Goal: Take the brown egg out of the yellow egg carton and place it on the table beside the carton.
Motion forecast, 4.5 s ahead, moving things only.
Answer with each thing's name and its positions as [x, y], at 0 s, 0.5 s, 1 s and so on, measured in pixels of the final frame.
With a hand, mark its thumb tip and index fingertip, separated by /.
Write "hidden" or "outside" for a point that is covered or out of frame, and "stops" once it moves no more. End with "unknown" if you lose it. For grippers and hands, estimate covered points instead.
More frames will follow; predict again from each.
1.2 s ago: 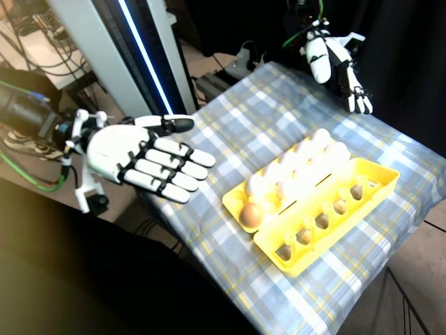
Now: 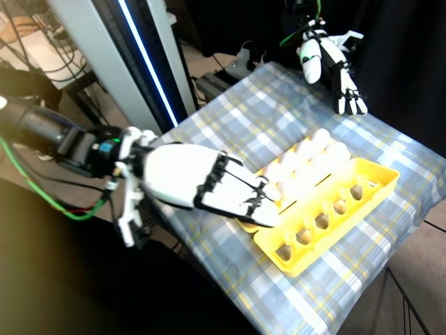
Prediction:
brown egg: hidden hidden hidden hidden hidden [236, 144] [229, 146] [231, 163] [233, 161] [233, 159]
left robot hand: [242, 174]/[277, 195] [240, 198]/[272, 212] [241, 208]/[268, 215] [242, 200]/[267, 204] [237, 167]/[262, 168] [226, 137]/[251, 135] [220, 139]/[245, 139] [224, 131]/[259, 126] [205, 121]/[236, 138] [190, 114]/[219, 147]

